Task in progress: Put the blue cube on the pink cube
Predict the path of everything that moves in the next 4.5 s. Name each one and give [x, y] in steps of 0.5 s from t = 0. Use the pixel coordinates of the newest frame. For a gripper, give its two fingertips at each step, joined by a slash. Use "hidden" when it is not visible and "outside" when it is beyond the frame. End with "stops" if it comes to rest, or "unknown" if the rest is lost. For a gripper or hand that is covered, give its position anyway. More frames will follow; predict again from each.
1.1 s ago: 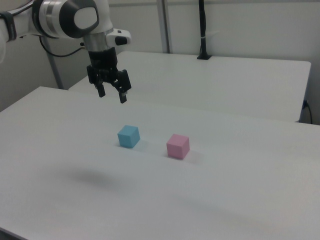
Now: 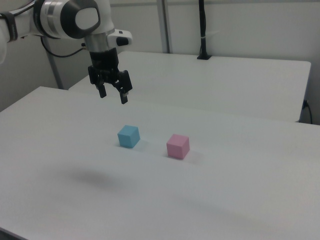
blue cube: [129, 136] [129, 136] [129, 136] [129, 136] [134, 134] [152, 126] [161, 128] [169, 132] [173, 134] [173, 134]
gripper: [125, 103]/[106, 97] [130, 109]/[111, 105] [129, 129]/[111, 126] [134, 138]/[116, 136] [135, 139]/[124, 137] [156, 128]/[144, 126] [180, 136]/[168, 135] [184, 138]/[166, 135] [185, 118]/[164, 116] [145, 105]/[127, 100]

